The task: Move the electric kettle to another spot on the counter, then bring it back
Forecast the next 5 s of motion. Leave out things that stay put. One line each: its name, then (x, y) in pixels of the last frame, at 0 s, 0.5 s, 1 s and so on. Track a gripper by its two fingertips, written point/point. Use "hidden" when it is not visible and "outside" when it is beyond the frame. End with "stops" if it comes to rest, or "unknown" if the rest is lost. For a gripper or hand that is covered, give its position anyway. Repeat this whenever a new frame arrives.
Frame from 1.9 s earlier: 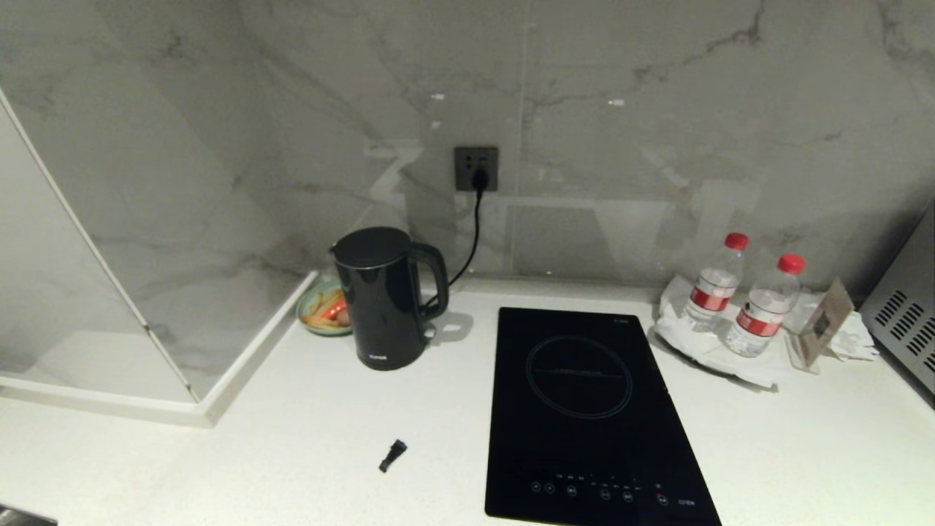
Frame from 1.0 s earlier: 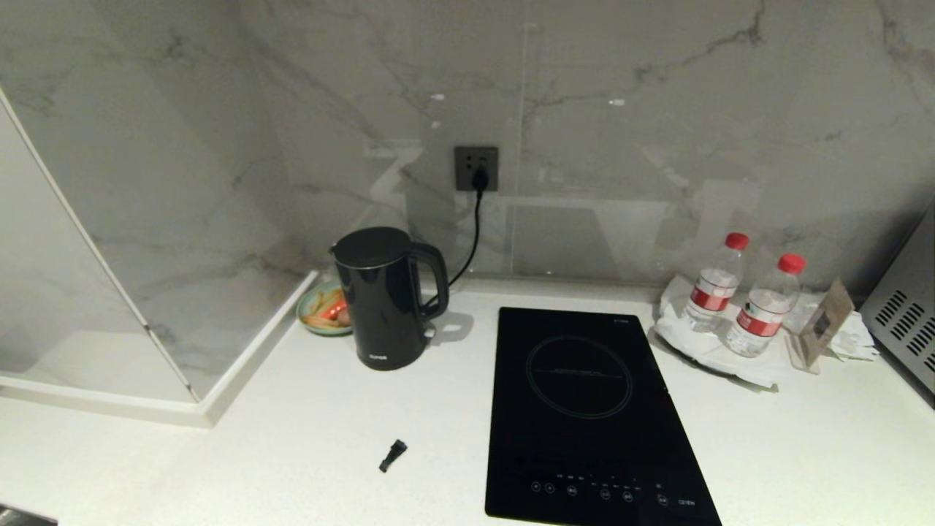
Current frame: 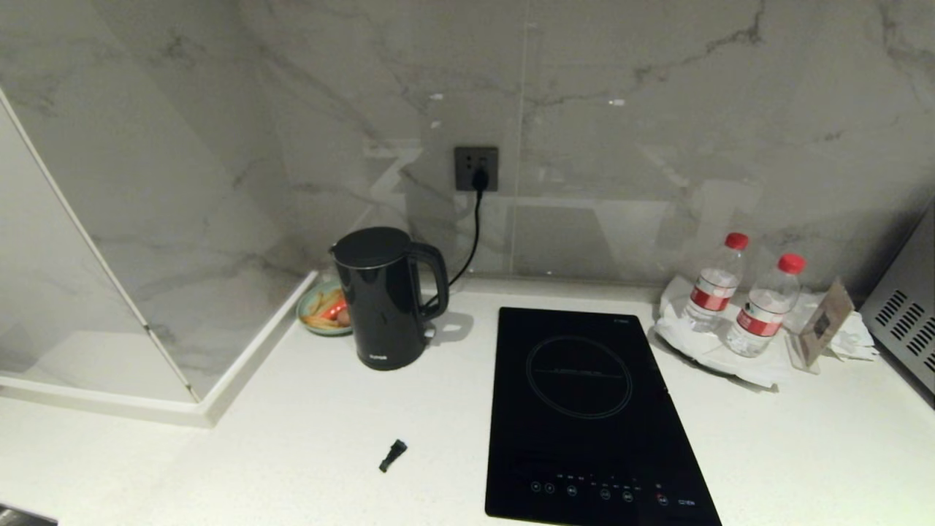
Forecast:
black electric kettle: (384, 298) (384, 298) (384, 296) (379, 283) (366, 263) (353, 242) stops
robot's left gripper: outside outside outside outside outside outside outside outside (204, 290)/(206, 291) (371, 290)/(373, 290) (436, 330)/(464, 340)

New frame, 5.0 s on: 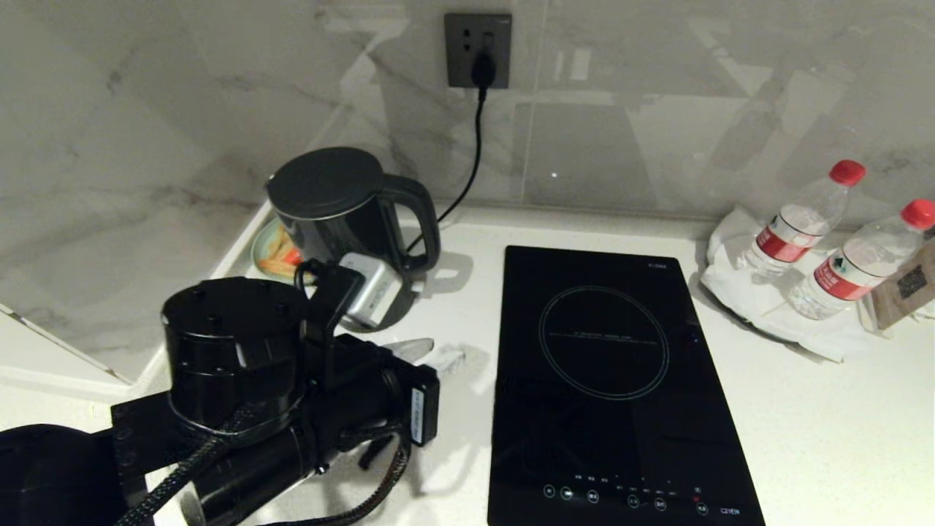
robot's left gripper: (436, 330)/(464, 340) (469, 311)/(529, 328) (469, 293)/(536, 303) (461, 283)/(528, 294) (445, 276)/(509, 285) (429, 268)/(493, 277) (429, 279)/(491, 288) (429, 278)/(491, 287) (434, 280)/(498, 290) (438, 288)/(503, 298) (437, 298)/(501, 309)

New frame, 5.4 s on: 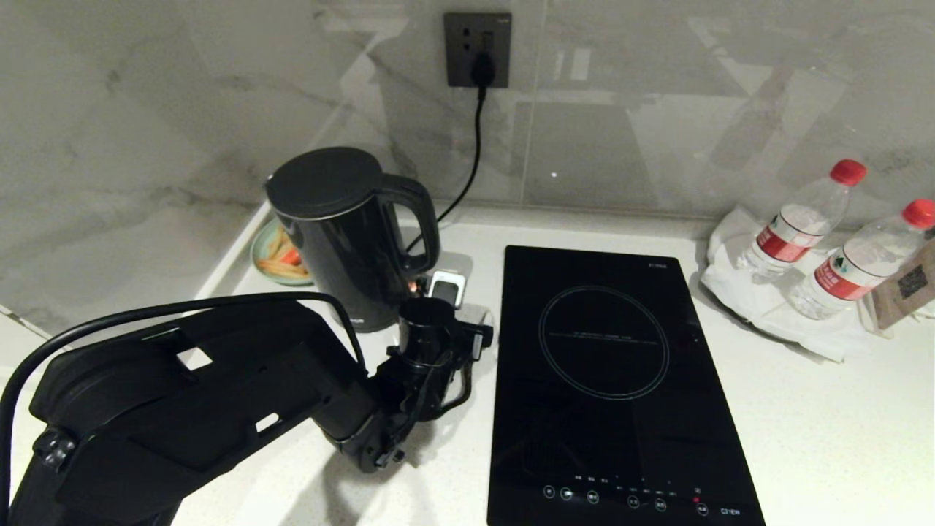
robot's left gripper: (431, 296)/(492, 306) (424, 288)/(484, 297) (423, 281)/(483, 289) (424, 279)/(484, 288) (427, 293)/(489, 303) (412, 288)/(479, 298) (411, 258)/(487, 267) (417, 229)/(492, 236) (413, 215)/(485, 219) (412, 203)/(485, 206) (407, 191)/(481, 192)

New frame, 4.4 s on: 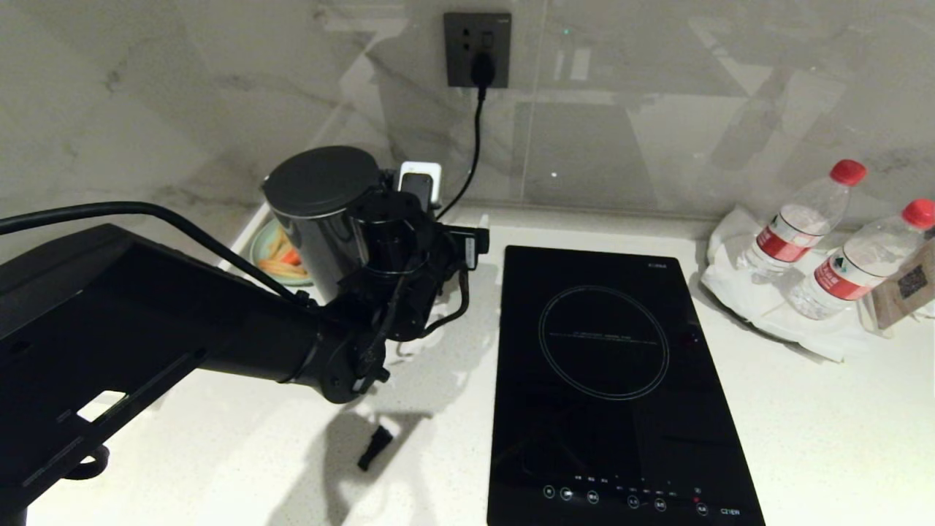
black electric kettle: (346, 237) (345, 236) (344, 235) (344, 235) (344, 233) (344, 231) (333, 213) (314, 200) (280, 225) (236, 275) (220, 302)
robot's left gripper: (413, 205)/(485, 208) (408, 193)/(482, 195) (404, 185)/(480, 185) (410, 183)/(471, 183) (426, 182)/(443, 182) (419, 178)/(436, 178) (406, 154)/(424, 154) (389, 128)/(408, 127) (357, 147)/(378, 147) (314, 202)/(336, 203) (293, 221)/(315, 222)

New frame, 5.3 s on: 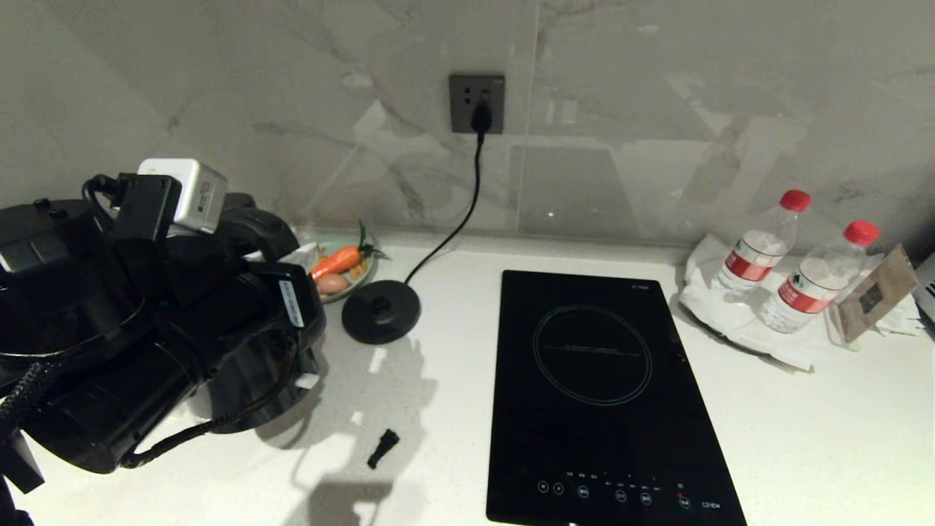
black electric kettle: (216, 313) (205, 340) (197, 355) (187, 374) (176, 393) (168, 407) (171, 406) (169, 406) (162, 409) (157, 410) (150, 408)
robot's left gripper: (287, 234)/(309, 235) (283, 258)/(305, 258) (283, 268)/(305, 269) (273, 287)/(295, 287) (251, 311)/(273, 312) (240, 316)/(262, 317) (239, 315)/(261, 315) (238, 312)/(261, 312) (237, 311)/(259, 311) (235, 309)/(258, 309) (222, 308)/(245, 307)

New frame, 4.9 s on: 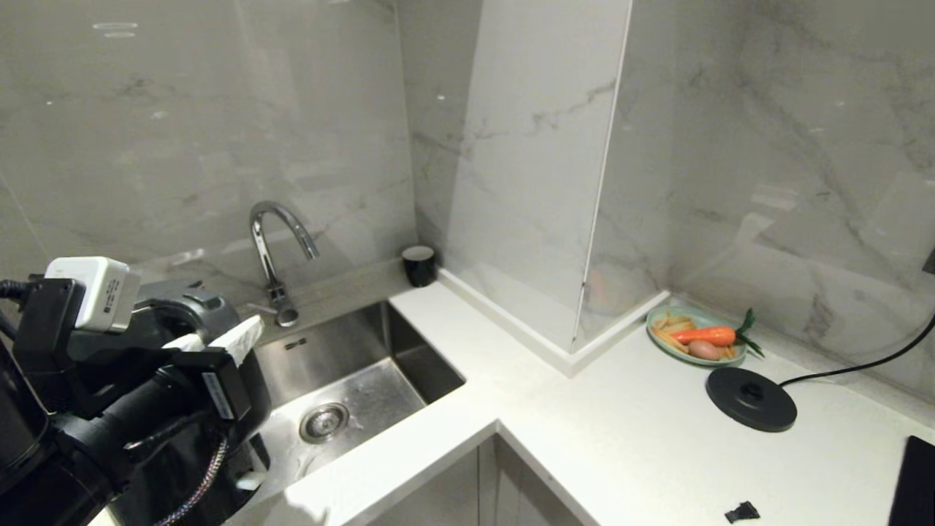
black electric kettle: (153, 411) (130, 391) (131, 356) (123, 345) (107, 366) (98, 375) (93, 395) (86, 413) (84, 429) (82, 437) (82, 437)
robot's left gripper: (228, 309)/(251, 308) (176, 284)/(198, 281) (170, 262)/(189, 259) (163, 265)/(180, 262) (152, 290)/(169, 287) (147, 296)/(163, 293) (139, 316)/(155, 312) (133, 338)/(150, 335) (139, 370)/(155, 366) (138, 390)/(153, 386) (127, 395)/(145, 390)

